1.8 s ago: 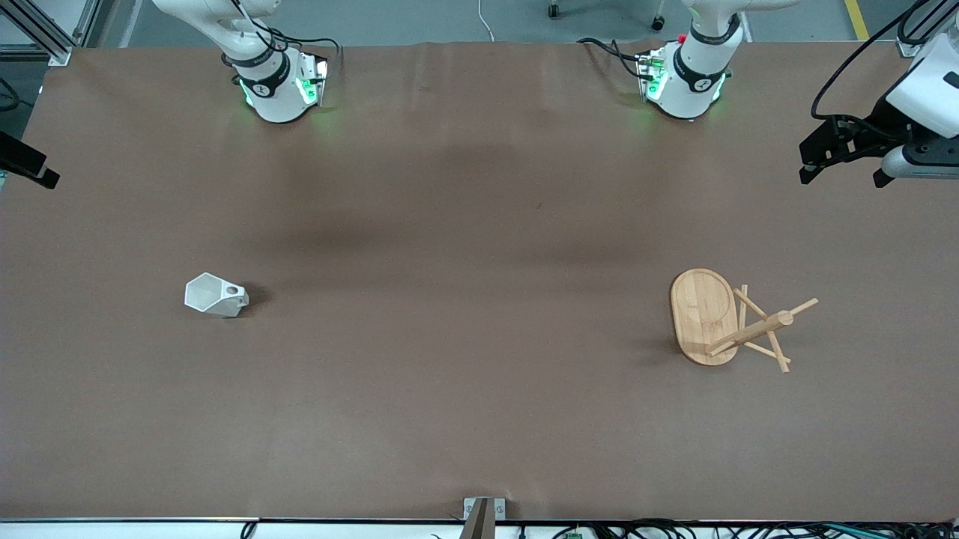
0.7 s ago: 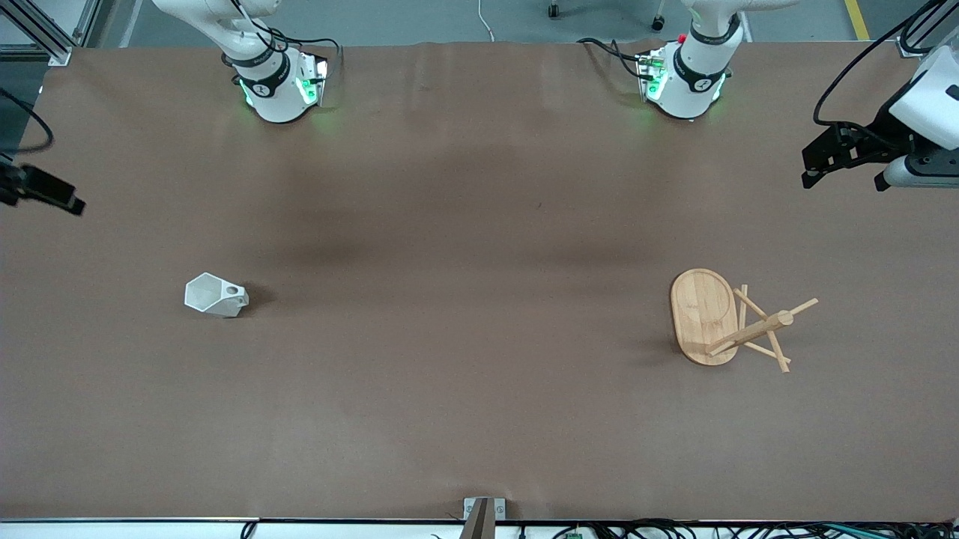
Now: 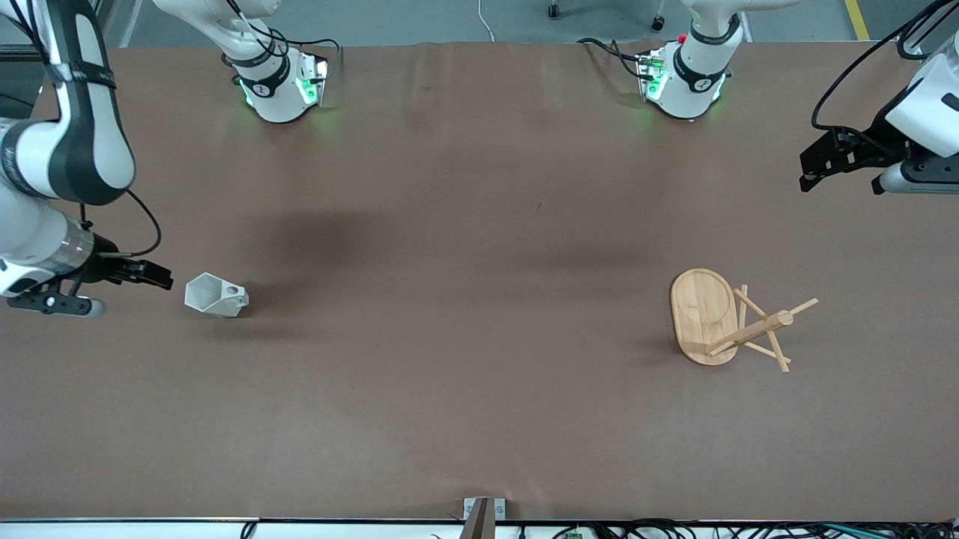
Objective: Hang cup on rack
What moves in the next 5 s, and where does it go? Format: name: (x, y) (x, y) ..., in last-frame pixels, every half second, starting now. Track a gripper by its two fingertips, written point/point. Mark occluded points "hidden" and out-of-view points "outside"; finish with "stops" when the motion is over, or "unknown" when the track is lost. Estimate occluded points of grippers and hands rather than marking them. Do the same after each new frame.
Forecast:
white faceted cup: (216, 295) (216, 295) (216, 295) (213, 297) (211, 292) (256, 258) (350, 227) (424, 191) (441, 171) stops
robot's left gripper: (804, 187)/(870, 189) (803, 188)/(869, 190) (802, 187)/(868, 190) (791, 188)/(857, 193) (791, 192)/(856, 198) (743, 181)/(803, 195) (607, 139)/(653, 180) (497, 110)/(529, 156) (458, 136)/(482, 181) (452, 137)/(471, 183) (455, 132)/(469, 178)
robot's right gripper: (120, 278)/(165, 284) (147, 290)/(188, 294) (174, 293)/(204, 296) (195, 298)/(203, 299) (184, 293)/(186, 293) (235, 264)/(237, 264) (340, 233)/(341, 232) (416, 199)/(417, 198) (436, 177)/(436, 176) (443, 172)/(443, 171) (444, 171)/(444, 170)

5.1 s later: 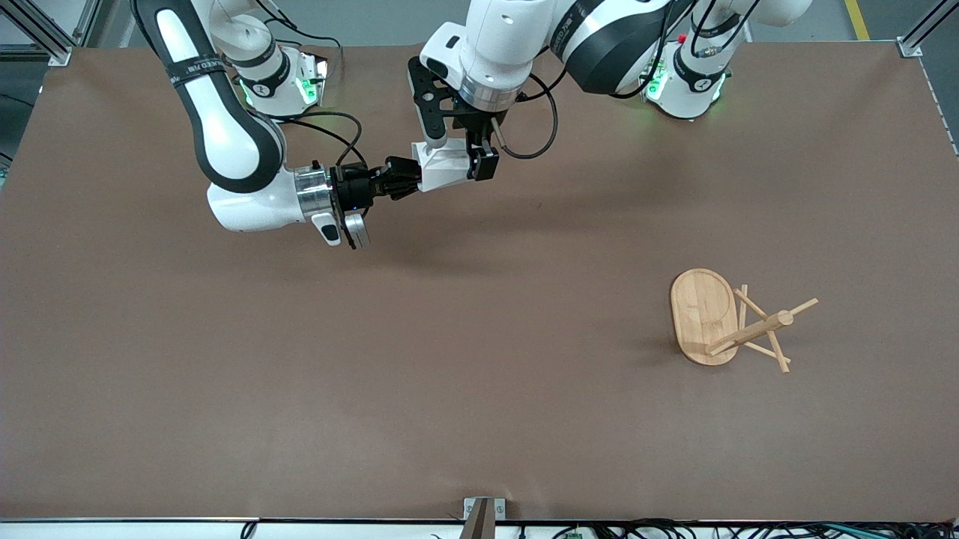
white faceted cup: (447, 165) (447, 165) (447, 165) (450, 169) (454, 174) (486, 201) (530, 239) (581, 272) (646, 286) (669, 284) (691, 282)
robot's left gripper: (456, 130)/(470, 176) (460, 133)/(472, 180) (459, 136)/(471, 180) (462, 146)/(471, 180) (466, 151)/(476, 185) (477, 163)/(494, 196) (524, 205)/(552, 231) (572, 233)/(606, 249) (643, 253)/(677, 265) (674, 246)/(707, 259) (688, 250)/(720, 266)
robot's right gripper: (444, 171)/(444, 170) (445, 170)/(445, 169) (445, 170)/(445, 169) (445, 170)/(446, 168) (440, 178)/(442, 161) (429, 195)/(431, 176) (333, 235)/(342, 220) (207, 261)/(235, 252) (93, 240)/(144, 241) (4, 147)/(65, 155) (7, 161)/(70, 168)

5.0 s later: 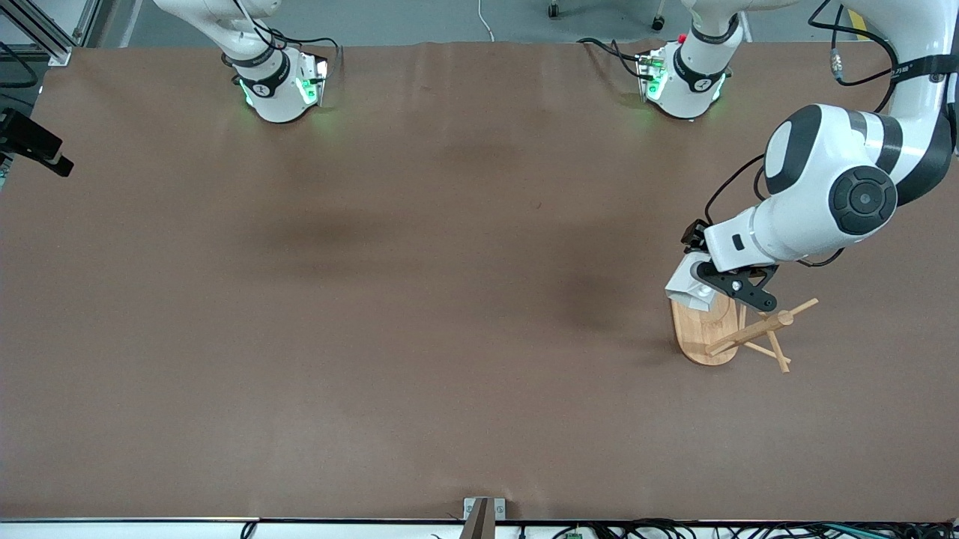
white faceted cup: (692, 281) (698, 285) (707, 288) (714, 291) (723, 300) (729, 308) (732, 314) stops
robot's left gripper: (688, 250)/(720, 266) (696, 254)/(727, 271) (703, 256)/(733, 274) (711, 259)/(741, 277) (720, 268)/(749, 286) (724, 273)/(758, 295) (729, 278)/(772, 303) (728, 270)/(781, 288) (733, 240)/(793, 248) (771, 189)/(837, 194) (783, 154)/(851, 156)
robot's right gripper: (6, 162)/(69, 170) outside/(61, 172) outside/(60, 173) outside/(59, 174) outside/(57, 174) outside/(56, 174) outside/(52, 174) outside/(52, 173) outside/(52, 173) outside/(45, 172) outside/(46, 172)

